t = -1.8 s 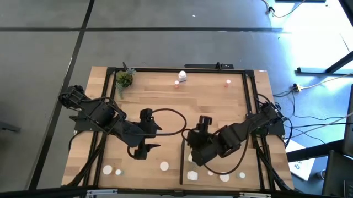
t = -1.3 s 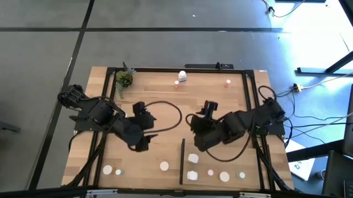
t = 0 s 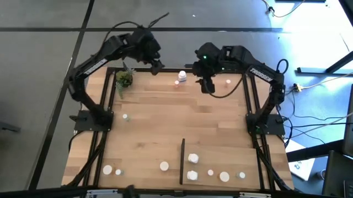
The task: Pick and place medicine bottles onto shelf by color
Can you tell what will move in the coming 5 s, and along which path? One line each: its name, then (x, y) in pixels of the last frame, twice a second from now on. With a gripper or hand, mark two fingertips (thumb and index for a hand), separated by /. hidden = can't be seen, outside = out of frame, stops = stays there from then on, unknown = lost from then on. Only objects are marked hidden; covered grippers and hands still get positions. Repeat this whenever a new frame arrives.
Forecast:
robot's left gripper: (160, 59)/(165, 67) (174, 60)/(174, 69) (176, 67)/(175, 74) (176, 66)/(176, 73) (178, 66)/(178, 74) (174, 63)/(177, 68) (170, 56)/(174, 62) (171, 57)/(175, 63) (172, 57)/(175, 64) stops
robot's right gripper: (196, 83)/(195, 73) (194, 77)/(194, 68) (192, 75)/(192, 66) (192, 74)/(193, 66) (191, 76)/(191, 68) stops

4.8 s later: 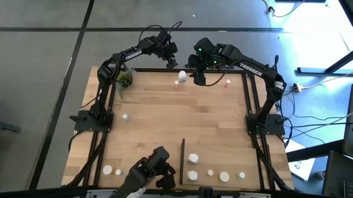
robot's left gripper: (175, 58)/(178, 65) (175, 58)/(178, 65) (176, 61)/(178, 68) (177, 65)/(179, 72) (178, 65)/(180, 73) (180, 68)/(181, 76) (175, 65)/(176, 72) (167, 67)/(166, 74) (158, 72)/(155, 80) (156, 78)/(156, 87) (157, 75)/(158, 84)
robot's right gripper: (190, 76)/(190, 69) (189, 76)/(190, 69) (189, 76)/(190, 69) (188, 75)/(189, 68) (188, 75)/(189, 68) (188, 75)/(189, 68) (188, 75)/(189, 67) (191, 76)/(191, 69) (196, 80)/(195, 72) (203, 83)/(200, 75) (200, 82)/(198, 74)

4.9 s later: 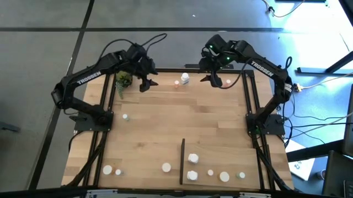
human hand: outside outside outside (213, 192)/(209, 185) (211, 190)/(208, 182) (210, 189)/(210, 182) (210, 189)/(213, 181) (212, 191)/(215, 181) outside outside outside
robot's right gripper: (200, 81)/(198, 74) (197, 79)/(195, 70) (191, 78)/(190, 70) (188, 77)/(186, 69) (188, 79)/(186, 67) (189, 79)/(187, 66) (189, 82)/(189, 70) (195, 83)/(195, 71) (208, 76)/(211, 64) (219, 77)/(223, 65) (224, 84)/(228, 73)

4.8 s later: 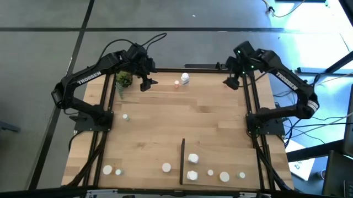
robot's right gripper: (223, 83)/(227, 71) (223, 87)/(229, 76) (224, 87)/(233, 78) (225, 86)/(233, 79) (223, 87)/(232, 79) (223, 86)/(231, 79) (224, 85)/(232, 78) (223, 86)/(233, 79) (224, 83)/(235, 78) (223, 83)/(234, 78) (222, 86)/(233, 81)

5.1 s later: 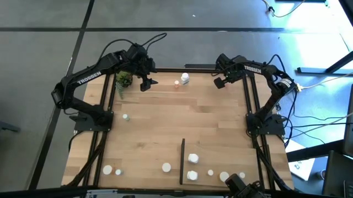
robot's left gripper: (157, 73)/(158, 83) (157, 73)/(158, 83) (157, 73)/(158, 83) (157, 73)/(158, 83) (157, 73)/(158, 83) (157, 73)/(158, 83) (157, 73)/(158, 83) (157, 73)/(158, 83) (158, 74)/(158, 84) (165, 87)/(162, 98) (174, 100)/(171, 113)
robot's right gripper: (223, 86)/(234, 82) (223, 85)/(233, 80) (223, 84)/(232, 80) (224, 86)/(233, 83) (223, 86)/(231, 83) (224, 86)/(230, 83) (225, 85)/(229, 84) (224, 86)/(227, 84) (225, 92)/(228, 90) (221, 103)/(222, 99) (222, 118)/(222, 114)

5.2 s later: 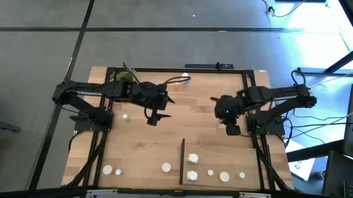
robot's left gripper: (174, 104)/(171, 117) (173, 119)/(168, 132) (170, 131)/(164, 143) (168, 136)/(161, 148) (168, 136)/(161, 148) (167, 138)/(160, 151) stops
robot's right gripper: (221, 124)/(220, 119) (215, 141)/(214, 137) (213, 155)/(212, 150) (212, 159)/(210, 154) (212, 163)/(210, 158) stops

